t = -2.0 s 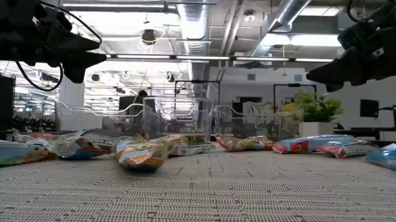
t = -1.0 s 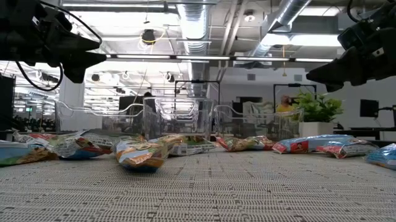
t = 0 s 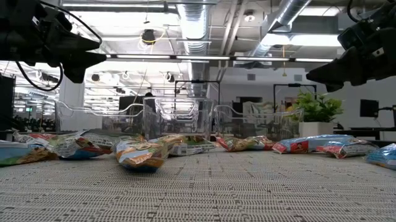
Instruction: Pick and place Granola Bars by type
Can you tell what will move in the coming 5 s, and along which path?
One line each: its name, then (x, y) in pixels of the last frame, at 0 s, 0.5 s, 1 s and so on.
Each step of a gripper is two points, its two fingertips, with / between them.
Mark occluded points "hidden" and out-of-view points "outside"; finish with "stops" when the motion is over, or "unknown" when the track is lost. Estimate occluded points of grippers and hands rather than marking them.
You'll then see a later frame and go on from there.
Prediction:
robot's left gripper: (106, 58)/(100, 48) (102, 59)/(99, 42) (102, 65)/(101, 47) (87, 91)/(97, 83) (86, 99)/(96, 95) (70, 110)/(81, 109) (70, 130)/(80, 131) (65, 138)/(78, 141) (68, 145)/(78, 147) (73, 145)/(76, 146) (93, 139)/(97, 139)

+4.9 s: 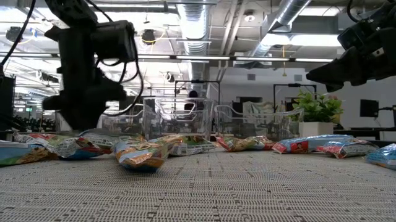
blue granola bar: (79, 131) (124, 72) (147, 34) (141, 47) (127, 80) (118, 88) (117, 103) (122, 119) (127, 135) stops
robot's left gripper: (87, 144)/(90, 144) (134, 92)/(137, 88) (159, 28)/(161, 23) (157, 50)/(159, 46) (127, 82)/(130, 80) (121, 85)/(124, 83) (117, 87)/(124, 84) (117, 88)/(125, 84) (127, 87)/(134, 81) (124, 73)/(127, 61) (15, 16)/outside

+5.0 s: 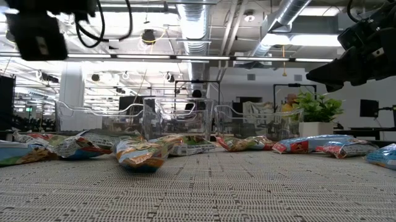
blue and purple granola bar: hidden hidden hidden hidden hidden hidden hidden (36, 28) (99, 8) (135, 24) (135, 50)
robot's left gripper: (15, 16)/outside outside outside outside outside outside outside (27, 54)/(16, 50) outside (154, 13)/(154, 10) (127, 60)/(129, 60)

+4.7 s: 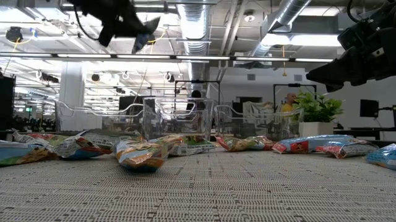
blue and purple granola bar: (145, 35) (128, 60) (113, 85) (110, 114) (106, 135) stops
robot's left gripper: (149, 39)/(151, 37) (121, 64)/(123, 64) (114, 87)/(116, 87) (117, 108)/(121, 109) (116, 109)/(125, 110) (132, 85)/(141, 82) (139, 42)/(145, 35) (152, 47)/(155, 38) (116, 50)/(104, 35) (99, 50)/(88, 30) (95, 107)/(102, 98)

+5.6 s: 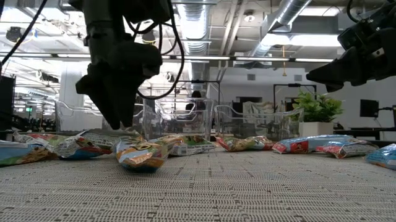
blue and purple granola bar: (108, 139) (108, 139) (109, 139) (122, 124) (142, 97) (145, 83) (148, 70) (123, 84) (107, 104) (98, 127) (97, 133)
robot's left gripper: (117, 129)/(127, 128) (111, 130)/(123, 129) (105, 151)/(116, 151) (113, 148)/(116, 148) (168, 70)/(172, 67) (175, 41)/(177, 38) (147, 70)/(149, 68) (124, 81)/(127, 80) (108, 100)/(110, 101) (103, 104)/(111, 105) (122, 99)/(131, 97)

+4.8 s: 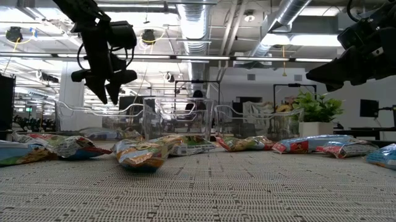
blue and red granola bar: (63, 146) (63, 146) (63, 146) (63, 146) (63, 146) (63, 146) (58, 143) (51, 140) (48, 121) hidden hidden
robot's left gripper: (107, 103)/(116, 104) (152, 78)/(160, 74) (175, 20)/(174, 3) outside (73, 35)/(41, 14) (80, 135)/(56, 135) (74, 148)/(48, 149) (47, 153)/(40, 153) (78, 105)/(74, 104) outside outside

